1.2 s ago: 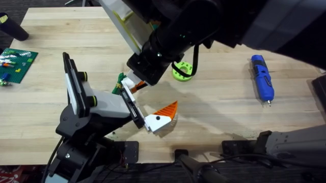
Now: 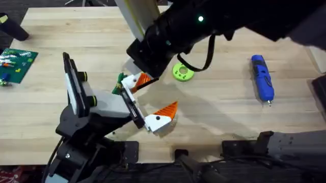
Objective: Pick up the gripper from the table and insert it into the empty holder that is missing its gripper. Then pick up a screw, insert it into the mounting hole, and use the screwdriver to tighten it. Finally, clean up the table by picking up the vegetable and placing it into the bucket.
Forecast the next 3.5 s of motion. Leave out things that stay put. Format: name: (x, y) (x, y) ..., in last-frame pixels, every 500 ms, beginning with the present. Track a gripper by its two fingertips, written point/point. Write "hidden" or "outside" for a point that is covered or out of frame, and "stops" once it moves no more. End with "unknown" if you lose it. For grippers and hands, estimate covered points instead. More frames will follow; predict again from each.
right gripper: (164, 26)/(170, 18) (161, 28)/(167, 20) (158, 29)/(164, 21) (157, 30)/(163, 22) (158, 31)/(164, 23) (158, 34)/(164, 26) (157, 40)/(172, 21) (154, 47)/(181, 13)

